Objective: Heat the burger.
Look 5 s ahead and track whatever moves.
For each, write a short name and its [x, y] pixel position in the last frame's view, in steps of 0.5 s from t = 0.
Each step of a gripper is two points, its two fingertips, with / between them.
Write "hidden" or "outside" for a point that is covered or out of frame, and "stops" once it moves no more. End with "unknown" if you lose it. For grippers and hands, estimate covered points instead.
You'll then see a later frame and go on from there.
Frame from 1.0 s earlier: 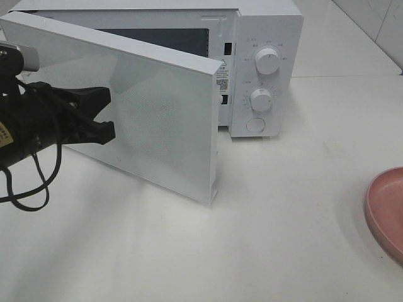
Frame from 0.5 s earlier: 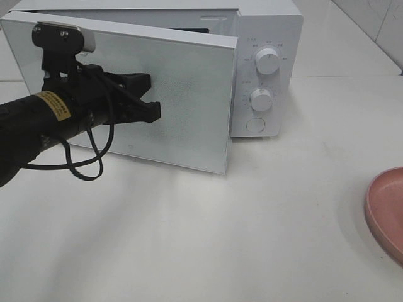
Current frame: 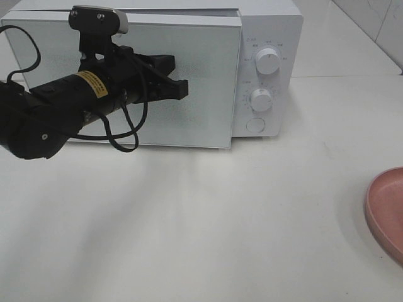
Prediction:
black robot gripper: [174, 64]/[173, 59] [196, 56]/[195, 51] [204, 59]/[202, 53] [237, 101]/[235, 96] [243, 171]/[241, 167] [140, 172]/[141, 168] [57, 172]/[61, 169] outside outside outside outside

